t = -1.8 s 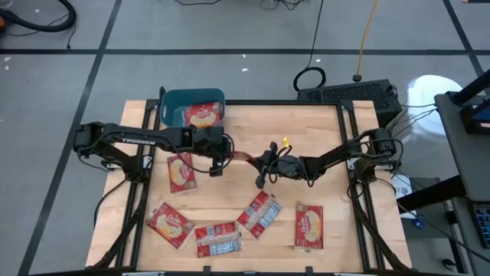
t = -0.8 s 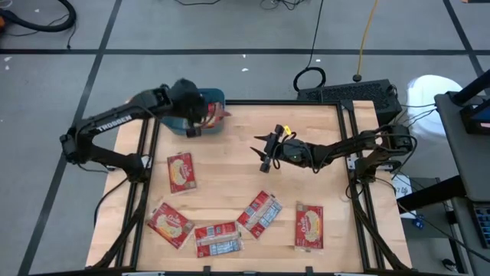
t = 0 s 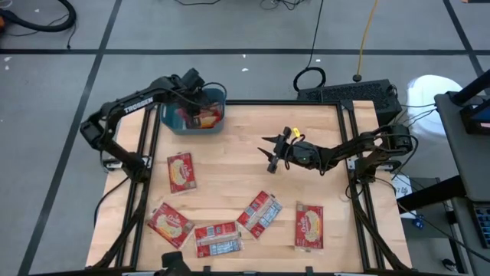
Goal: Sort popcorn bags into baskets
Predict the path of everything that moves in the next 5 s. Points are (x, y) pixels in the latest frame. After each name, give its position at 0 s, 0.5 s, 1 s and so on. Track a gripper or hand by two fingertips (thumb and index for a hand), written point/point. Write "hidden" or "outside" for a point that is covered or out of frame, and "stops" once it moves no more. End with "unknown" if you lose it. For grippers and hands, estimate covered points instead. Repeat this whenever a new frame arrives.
teal plastic basket: (193, 111) (193, 111) (193, 111) (193, 111) (192, 111) (191, 110) (198, 118) (213, 134) (212, 135) (209, 130) (205, 124)
red popcorn bag: (200, 117) (202, 116) (203, 116) (202, 110) (199, 113) (197, 117) (202, 127) (213, 145) (212, 144) (209, 139) (206, 132)
red popcorn bag: (202, 115) (202, 115) (202, 115) (202, 115) (201, 115) (201, 114) (208, 123) (222, 141) (221, 140) (218, 135) (213, 127)
hand on the left: outside outside (162, 264)/(153, 255) (158, 254)/(149, 245) (160, 253)/(153, 244) outside outside outside outside outside outside
robot's left gripper: (199, 111)/(199, 113) (202, 118)/(202, 120) (202, 108)/(203, 112) (199, 95)/(201, 103) (195, 86)/(200, 99) (199, 95)/(201, 101) (216, 132)/(217, 133) (222, 142)/(222, 143) (217, 166)/(217, 167) (218, 173)/(218, 174) (211, 151)/(211, 152)
robot's right gripper: (257, 147)/(261, 138) (258, 146)/(262, 138) (258, 146)/(262, 138) (258, 146)/(262, 138) (258, 146)/(262, 138) (258, 146)/(262, 138) (259, 151)/(263, 143) (257, 174)/(259, 165) (243, 172)/(245, 166) (232, 149)/(233, 148) (233, 135)/(234, 135)

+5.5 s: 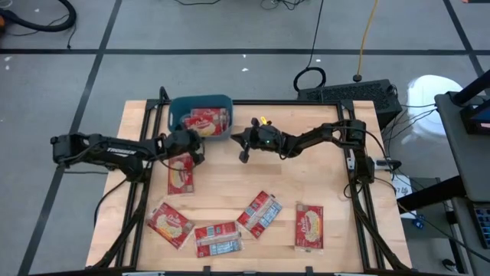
teal plastic basket: (201, 117) (193, 112) (186, 114) (184, 111) (186, 111) (188, 111) (191, 111) stops
red popcorn bag: (202, 125) (195, 119) (189, 122) (185, 117) (187, 118) (188, 117) (191, 117) stops
red popcorn bag: (209, 120) (202, 115) (194, 117) (192, 113) (194, 113) (196, 113) (199, 113) stops
robot's left gripper: (205, 138)/(205, 138) (200, 130)/(200, 131) (191, 133)/(192, 134) (197, 129)/(197, 129) (203, 136)/(203, 136) (187, 131)/(187, 132) (193, 130)/(193, 130) (204, 144)/(205, 144) (213, 180)/(213, 180) (207, 197)/(207, 197) (224, 215)/(224, 216)
robot's right gripper: (230, 137)/(231, 136) (230, 142)/(230, 141) (229, 146)/(229, 145) (229, 146)/(229, 145) (228, 149)/(229, 148) (229, 152)/(230, 151) (229, 155)/(229, 154) (236, 179)/(236, 178) (255, 226)/(255, 222) (258, 246)/(257, 235) (256, 237)/(255, 229)

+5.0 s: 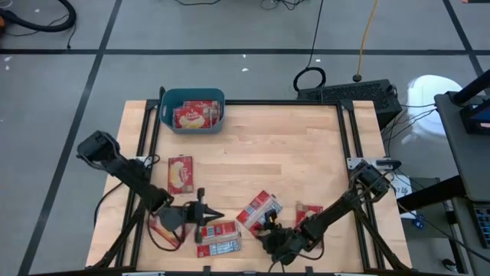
red popcorn bag: (259, 213) (260, 211) (261, 209) (262, 208) (261, 206) (258, 203) (255, 201) (252, 201) (248, 200) (245, 199) (242, 197)
robot's left gripper: (224, 215)/(224, 216) (229, 206)/(229, 207) (228, 201)/(227, 212) (227, 199)/(227, 211) (227, 199)/(227, 211) (227, 199)/(227, 211) (233, 199)/(233, 213) (242, 191)/(242, 207) (244, 198)/(244, 200) (239, 195)/(239, 197) (233, 195)/(233, 197)
robot's right gripper: (256, 237)/(255, 229) (251, 224)/(251, 224) (243, 224)/(243, 224) (247, 227)/(245, 218) (248, 218)/(247, 212) (243, 214)/(243, 214) (240, 209)/(240, 209) (238, 207)/(238, 207) (238, 205)/(238, 204) (246, 205)/(246, 197) (245, 204)/(247, 191)

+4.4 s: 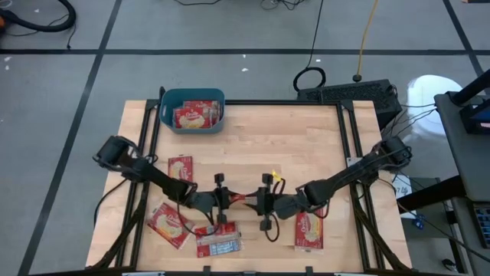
red popcorn bag: (246, 199) (243, 197) (241, 198) (239, 199) (242, 197) (247, 197) (245, 200) (234, 204) (231, 205) (230, 204) (231, 198)
robot's left gripper: (241, 195)/(242, 198) (234, 194)/(234, 197) (233, 195)/(233, 198) (229, 189)/(231, 205) (209, 193)/(210, 208) (208, 190)/(210, 204) (216, 194)/(218, 211) (226, 198)/(226, 215) (229, 196)/(230, 212) (230, 201)/(230, 204) (230, 196)/(230, 199)
robot's right gripper: (244, 203)/(244, 196) (245, 203)/(248, 191) (244, 197)/(245, 194) (245, 198)/(245, 196) (246, 198)/(246, 197) (253, 197)/(253, 196) (248, 201)/(248, 200) (239, 203)/(239, 202) (238, 204)/(238, 202) (237, 200)/(237, 199) (237, 196)/(238, 187)

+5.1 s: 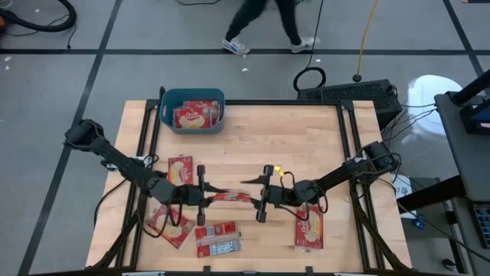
red popcorn bag: (231, 197) (215, 146) (208, 123) (201, 112) (195, 117) stops
robot's left gripper: (229, 194)/(229, 196) (214, 145)/(215, 147) (201, 116)/(202, 117) (193, 105)/(194, 106) (189, 108)/(190, 110) (185, 115)/(186, 117) (188, 105)/(189, 111) (189, 89)/(193, 97) (197, 107)/(199, 111) (198, 104)/(201, 108) (203, 103)/(206, 106)
robot's right gripper: (238, 193)/(240, 182) (248, 175)/(253, 162) (248, 169)/(250, 158) (248, 164)/(249, 153) (249, 165)/(250, 154) (248, 164)/(250, 154) stops

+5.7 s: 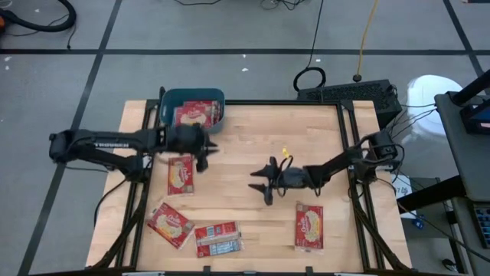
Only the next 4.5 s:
red popcorn bag: (309, 227) (309, 227) (309, 227) (309, 227) (309, 227) (309, 227) (309, 227) (305, 224) (291, 216) (285, 213)
robot's left gripper: (218, 145)/(218, 149) (221, 179)/(221, 184) (220, 193)/(220, 198) (222, 197)/(222, 202) stops
robot's right gripper: (248, 183)/(250, 174) (253, 200)/(257, 190) (271, 225)/(273, 213) (286, 250)/(287, 238) (299, 257)/(299, 245) (300, 261)/(299, 248) (296, 249)/(296, 238) (289, 237)/(289, 237) (269, 221)/(269, 221) (271, 222)/(271, 216)

